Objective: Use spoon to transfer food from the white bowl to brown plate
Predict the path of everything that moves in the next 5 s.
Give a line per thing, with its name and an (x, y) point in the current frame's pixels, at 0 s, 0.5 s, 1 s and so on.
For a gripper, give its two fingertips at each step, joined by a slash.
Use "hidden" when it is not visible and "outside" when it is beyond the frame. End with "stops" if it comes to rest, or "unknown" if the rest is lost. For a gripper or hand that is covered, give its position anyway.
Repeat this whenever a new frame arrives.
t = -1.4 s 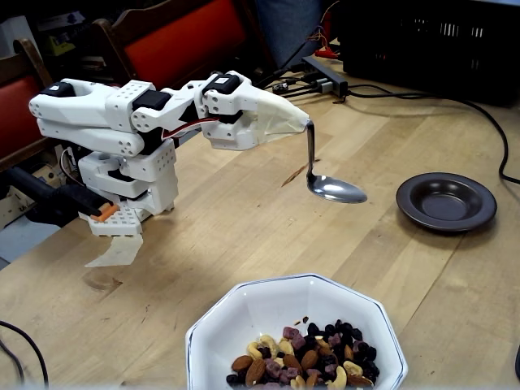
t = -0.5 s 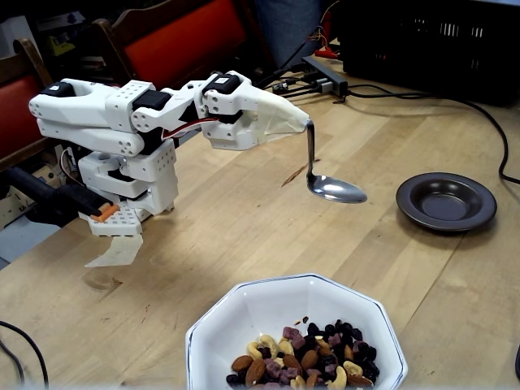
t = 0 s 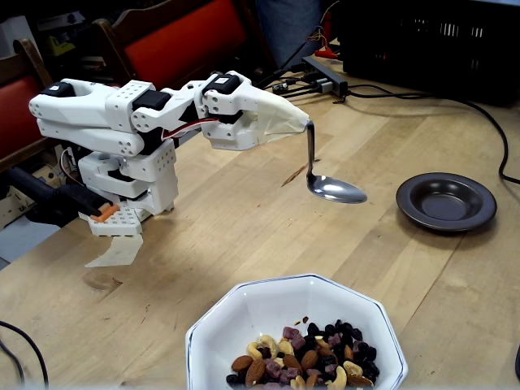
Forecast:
bent metal spoon: (328, 177) (328, 177) (328, 177) (331, 171) (337, 156) (343, 140) (336, 147) (308, 187) (281, 226) (259, 258) (247, 278)
white taped gripper: (309, 119)/(304, 129) (309, 119)/(304, 129) (309, 119)/(304, 129) (312, 111)/(307, 122) (319, 93)/(314, 104) (326, 74)/(321, 86) (322, 78)/(316, 90) (301, 115)/(294, 126) (281, 152)/(272, 162) (267, 182)/(257, 191) (263, 202)/(252, 210)

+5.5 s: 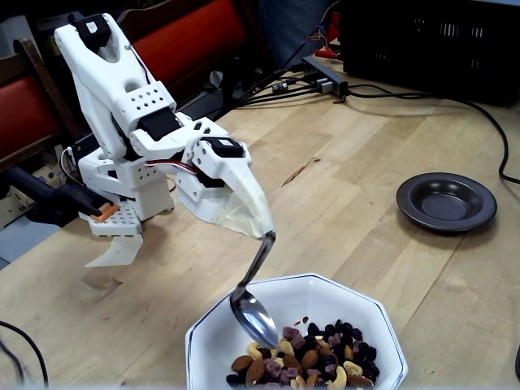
bent metal spoon: (255, 303) (261, 328) (253, 334) (263, 313) (263, 314) (263, 317) (258, 322) (250, 327) (243, 330) (241, 344) (270, 330)
portion of cashew and dried fruit: (292, 344) (292, 344) (292, 344) (292, 344) (292, 344) (292, 344) (292, 344) (292, 344) (292, 344) (292, 344) (300, 334)
white taped gripper: (272, 230)/(261, 237) (285, 257)/(273, 262) (283, 267)/(271, 272) (287, 237)/(274, 246) (282, 237)/(271, 246) (281, 241)/(270, 250) (278, 247)/(266, 255) (273, 255)/(261, 262) (271, 259)/(260, 266) (271, 281)/(259, 286) (296, 269)/(286, 274)

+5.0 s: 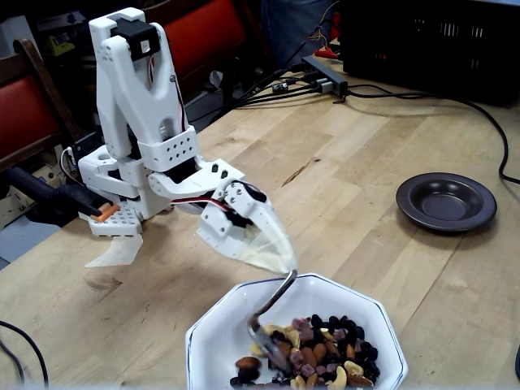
bent metal spoon: (270, 330) (290, 319) (306, 308) (319, 295) (324, 290) (329, 287) (331, 285) (337, 286) (339, 287) (334, 276) (323, 256)
white octagonal bowl: (296, 348) (297, 344) (298, 342) (298, 341) (302, 336) (307, 330) stops
portion of cashew and dried fruit: (300, 334) (315, 326) (328, 317) (336, 306) (342, 301) (346, 297) (347, 296) (353, 301) (354, 302) (348, 291) (336, 273)
white taped gripper: (296, 269)/(286, 274) (308, 257)/(298, 263) (317, 244)/(308, 251) (322, 230)/(313, 238) (323, 226)/(314, 235) (323, 225)/(314, 234) (324, 224)/(315, 234) (325, 223)/(316, 233) (325, 223)/(316, 233) (323, 212)/(314, 222) (314, 191)/(305, 202)

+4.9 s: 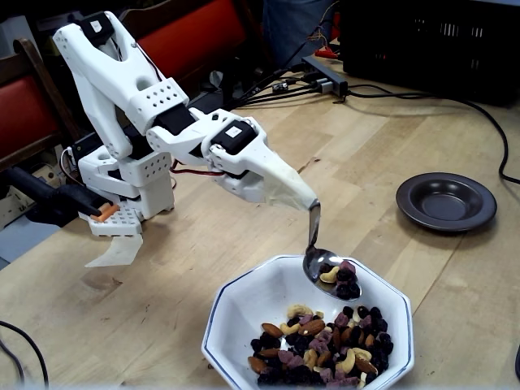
bent metal spoon: (327, 262) (309, 231) (332, 189) (360, 150) (366, 132) (373, 133) (383, 156) (401, 170) (418, 181) (423, 192) (422, 196)
portion of cashew and dried fruit: (340, 279) (323, 248) (347, 204) (375, 162) (381, 143) (387, 143) (396, 166) (413, 179) (431, 190) (435, 201) (437, 206)
white taped gripper: (317, 198)/(308, 209) (300, 162)/(292, 173) (321, 124)/(314, 135) (346, 92)/(341, 103) (351, 77)/(347, 89) (357, 80)/(353, 91) (369, 104)/(364, 115) (389, 119)/(384, 129) (408, 130)/(403, 141) (413, 141)/(408, 150) (413, 144)/(408, 153)

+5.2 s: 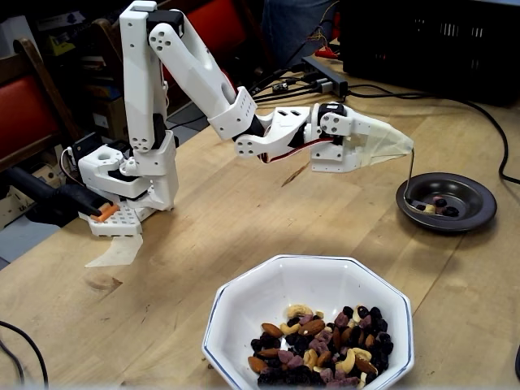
bent metal spoon: (422, 197) (422, 197) (423, 197) (423, 195) (420, 167) (423, 165) (427, 163) (427, 159) (425, 144) (423, 129) (413, 125)
portion of cashew and dried fruit: (438, 207) (440, 209) (441, 208) (440, 206) (441, 194) (448, 203) stops
white taped gripper: (413, 145)/(408, 154) (413, 145)/(408, 154) (413, 145)/(408, 153) (413, 142)/(408, 150) (405, 119)/(401, 127) (406, 118)/(402, 126) (406, 116)/(402, 124) (406, 112)/(402, 121) (404, 93)/(400, 103) (403, 74)/(399, 86) (394, 66)/(389, 78)

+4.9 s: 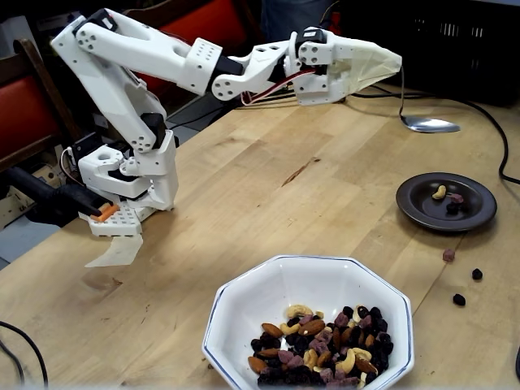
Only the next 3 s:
bent metal spoon: (422, 116) (376, 159) (341, 199) (335, 216) (335, 204) stops
white taped gripper: (401, 59)/(397, 71) (362, 95)/(357, 106) (330, 136)/(323, 148) (321, 158)/(314, 169) (314, 145)/(308, 157) (310, 141)/(305, 153) (310, 141)/(304, 154)

